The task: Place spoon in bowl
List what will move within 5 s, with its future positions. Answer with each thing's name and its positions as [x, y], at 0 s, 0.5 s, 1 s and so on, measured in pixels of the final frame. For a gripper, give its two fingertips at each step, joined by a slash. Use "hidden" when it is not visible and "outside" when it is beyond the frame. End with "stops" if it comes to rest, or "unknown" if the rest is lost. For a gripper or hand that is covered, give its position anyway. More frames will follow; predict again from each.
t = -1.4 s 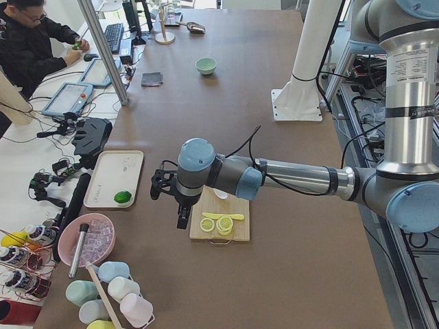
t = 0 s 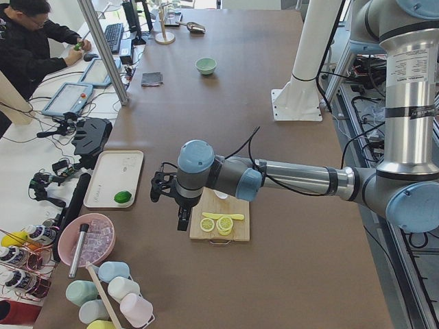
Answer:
green bowl: [206, 66] [206, 66] [206, 66] [206, 66] [206, 66] [206, 66] [206, 66] [206, 66] [206, 66] [206, 69] [205, 75]
robot's left gripper: [181, 227]/[185, 203] [181, 226]/[185, 202] [181, 226]/[185, 202] [179, 221]/[184, 197] [174, 203]/[181, 181] [174, 190]/[181, 169] [178, 182]/[184, 162] stops
robot's right gripper: [219, 6]/[219, 0] [219, 6]/[219, 0] [218, 5]/outside [217, 4]/outside [213, 7]/[211, 3] [210, 17]/[206, 13] [204, 35]/[201, 31] [205, 55]/[204, 50] [208, 64]/[206, 59] [207, 65]/[206, 63] [202, 66]/[202, 66]

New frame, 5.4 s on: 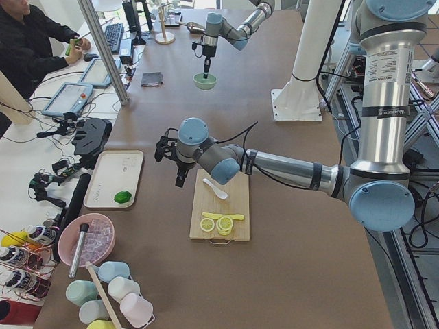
green bowl: [205, 81] [206, 92] [205, 101] stops
robot's left gripper: [180, 183]/[186, 163] [178, 186]/[185, 166] [176, 185]/[184, 165] [181, 176]/[190, 158] [190, 173]/[201, 159] [194, 186]/[206, 173] [198, 196]/[211, 183] [199, 194]/[212, 182] [201, 192]/[214, 180] [205, 190]/[212, 183] [212, 188]/[213, 187]
robot's right gripper: [204, 79]/[204, 79] [205, 95]/[205, 95] [205, 97]/[205, 97] [201, 95]/[202, 91] [197, 82]/[198, 78] [197, 72]/[197, 68] [197, 68]/[197, 64] [196, 68]/[196, 63] [196, 68]/[196, 64] [198, 70]/[198, 66] [199, 71]/[199, 67]

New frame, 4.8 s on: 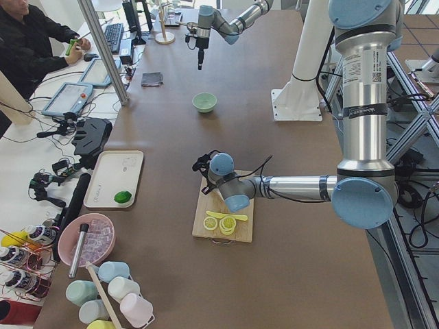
white spoon: [217, 191] hidden hidden hidden [188, 102] [191, 99] [194, 96] [198, 99] stops
robot's left gripper: [210, 189]/[213, 186] [213, 185]/[213, 184] [201, 165]/[202, 164] [184, 129]/[185, 128] [186, 102]/[186, 101] [189, 93]/[190, 92] [192, 96]/[192, 95] [194, 104]/[196, 96] [186, 102]/[191, 89] [173, 120]/[180, 106] [169, 157]/[176, 139]
robot's right gripper: [199, 71]/[199, 67] [199, 71]/[199, 67] [200, 71]/[199, 67] [200, 71]/[200, 67] [199, 69]/[199, 65] [197, 62]/[197, 58] [197, 61]/[197, 57] [196, 60]/[196, 56] [193, 49]/[193, 45] [200, 31]/[199, 29] [206, 28]/[205, 25]

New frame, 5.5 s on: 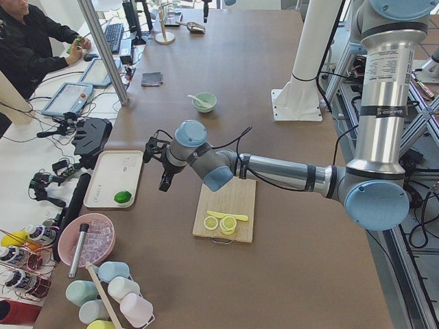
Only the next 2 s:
robot's left gripper: [161, 188]/[168, 168] [161, 217]/[170, 195] [165, 232]/[173, 208] [169, 238]/[176, 213] [169, 238]/[177, 214]
robot's right gripper: [204, 23]/[204, 19] [206, 10]/[206, 4] [212, 9]/[213, 2] [214, 12]/[215, 6] [213, 11]/[214, 6]

